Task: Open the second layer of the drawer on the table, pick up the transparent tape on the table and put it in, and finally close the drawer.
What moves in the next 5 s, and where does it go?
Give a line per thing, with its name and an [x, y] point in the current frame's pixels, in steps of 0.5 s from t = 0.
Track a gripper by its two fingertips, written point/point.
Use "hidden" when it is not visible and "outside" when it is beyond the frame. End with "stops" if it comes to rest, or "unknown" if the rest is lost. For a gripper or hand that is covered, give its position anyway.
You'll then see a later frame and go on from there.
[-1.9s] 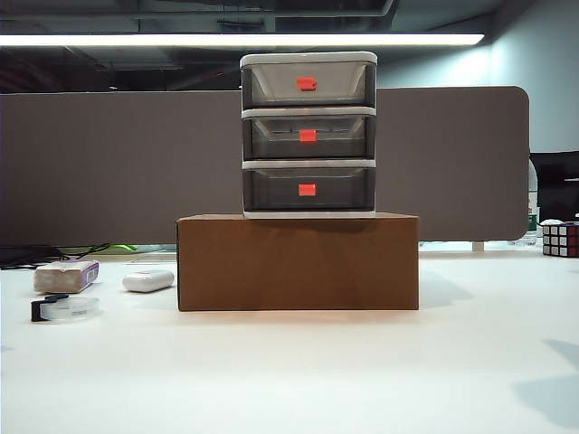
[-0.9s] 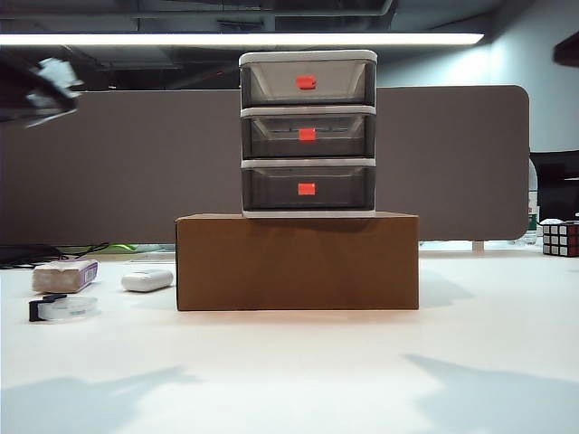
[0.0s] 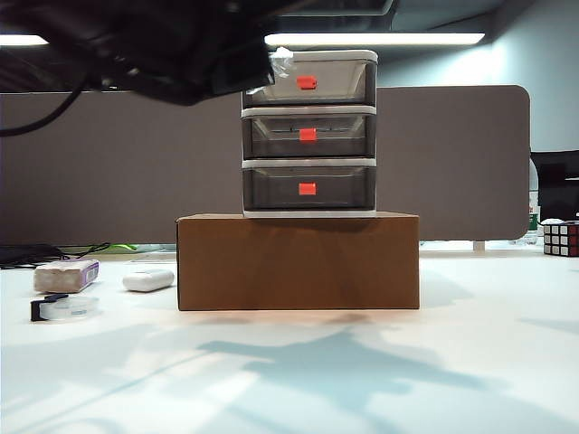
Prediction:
robot's left gripper: [266, 79]/[272, 77] [290, 123]/[315, 119] [297, 136]/[321, 132] [288, 130]/[321, 124] [292, 135]/[325, 130] [290, 134]/[323, 128] [297, 133]/[328, 129] [302, 139]/[321, 137] [300, 140]/[323, 137] [301, 141]/[322, 139] [305, 141]/[311, 140]
robot's right gripper: outside outside [335, 2]/[335, 2] [332, 9]/[332, 9] [337, 13]/[337, 13] [349, 34]/[349, 34] [347, 31]/[347, 31] [347, 31]/[347, 31] [347, 31]/[347, 31] [347, 31]/[347, 31] [343, 45]/[343, 45]

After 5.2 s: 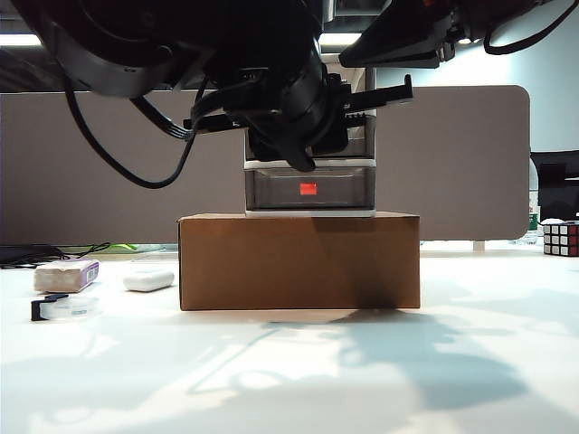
translucent drawer with red handle: [309, 137] [314, 132] [326, 124] stops
robot's left gripper: [305, 141]/[312, 140] [314, 136]/[321, 136] [330, 125]/[338, 124] [314, 122]/[354, 121] outside outside/[12, 2] outside outside/[16, 206] [40, 310]/[72, 311] [62, 305]/[98, 314] [70, 310]/[96, 316]

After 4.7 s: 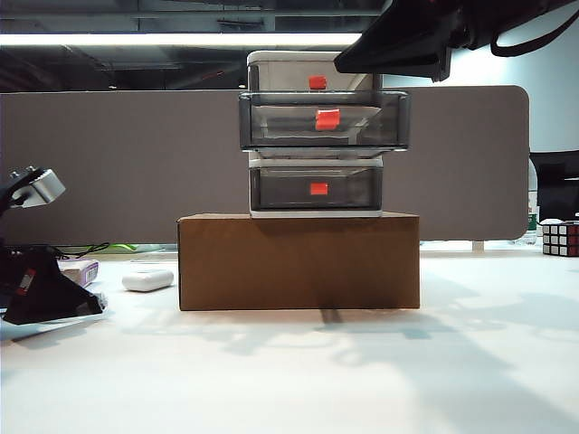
transparent tape with black cutter: hidden [65, 302] [115, 150] [228, 75] [318, 103] [323, 129] [321, 137] [321, 137] [320, 141] [318, 146] [316, 149]
translucent drawer with red handle: [324, 121] [324, 121] [324, 121] [324, 121] [324, 121] [324, 121] [324, 121] [324, 121] [323, 126] [321, 133] [317, 137]
robot's left gripper: [63, 306]/[99, 315] [77, 311]/[94, 314] [95, 165]/[113, 166] [301, 34]/[324, 28] [315, 79]/[352, 73] [292, 4]/outside [317, 68]/[320, 63] [304, 126]/[307, 124] [310, 136]/[314, 135] [311, 151]/[315, 151] [297, 148]/[301, 149]
robot's right gripper: [336, 58]/[336, 58] [337, 59]/[337, 59] [337, 59]/[337, 59] [349, 8]/[349, 8] outside outside [347, 15]/[347, 15] [322, 47]/[322, 47] [331, 59]/[331, 59] stops

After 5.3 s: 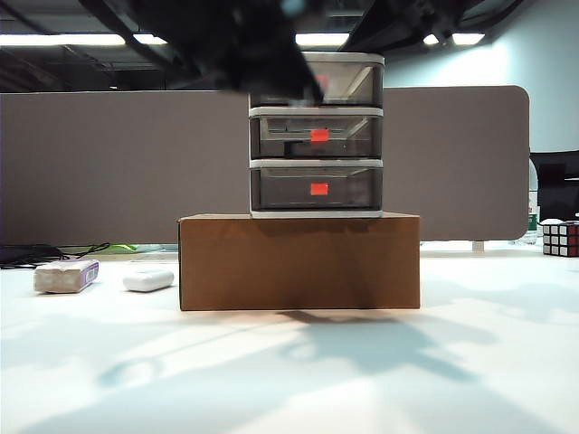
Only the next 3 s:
robot's left gripper: [316, 106]/[320, 105] outside outside [19, 68]/[23, 65] [14, 104]/[19, 103] outside outside
robot's right gripper: [336, 53]/[336, 53] outside outside outside outside outside outside

